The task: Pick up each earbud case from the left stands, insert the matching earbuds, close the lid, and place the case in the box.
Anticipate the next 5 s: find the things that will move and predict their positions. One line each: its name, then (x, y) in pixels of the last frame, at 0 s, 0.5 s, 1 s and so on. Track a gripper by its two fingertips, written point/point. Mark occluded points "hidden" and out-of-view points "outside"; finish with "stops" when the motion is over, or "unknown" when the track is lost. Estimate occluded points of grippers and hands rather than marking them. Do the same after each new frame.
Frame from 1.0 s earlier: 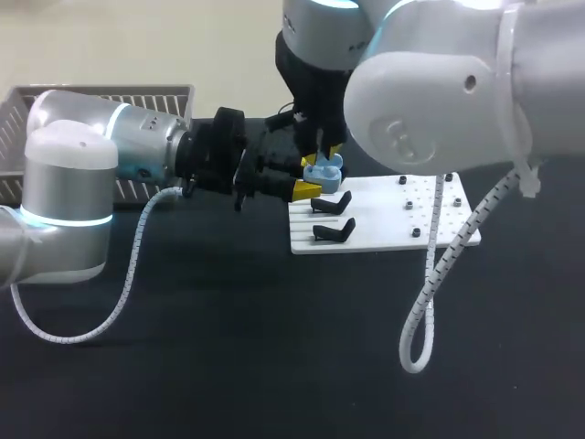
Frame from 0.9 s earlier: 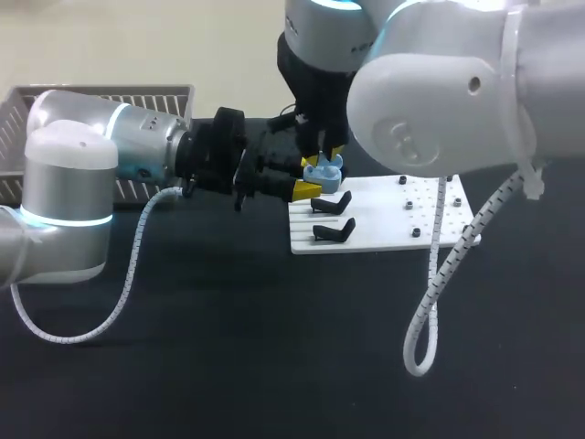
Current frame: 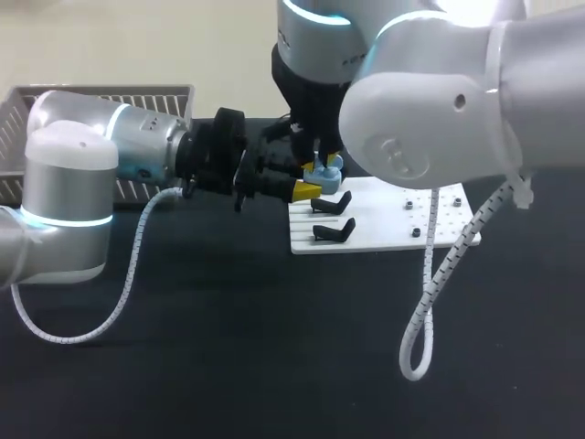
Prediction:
robot's right gripper: (312, 167)/(323, 163) (314, 160)/(325, 156) (314, 166)/(325, 162) (311, 169)/(323, 165) (310, 168)/(322, 163) (311, 168)/(322, 163) (304, 169)/(325, 161) (303, 135)/(367, 127) (339, 109)/(400, 119) (344, 139)/(405, 145) (344, 158)/(405, 163)

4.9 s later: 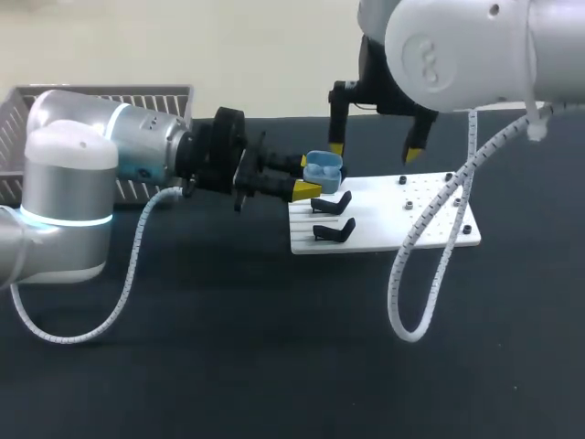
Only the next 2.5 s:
light blue earbud case: (323, 173) (322, 174) (322, 177) (295, 168) (227, 145) (173, 127)
robot's left gripper: (324, 176)/(320, 191) (324, 176)/(320, 191) (324, 176)/(320, 191) (320, 169)/(316, 184) (257, 145)/(256, 159) (151, 125)/(157, 137)
robot's right gripper: (344, 156)/(405, 160) (344, 166)/(406, 169) (339, 143)/(401, 149) (382, 134)/(443, 144) (401, 141)/(461, 154) (401, 142)/(461, 155)

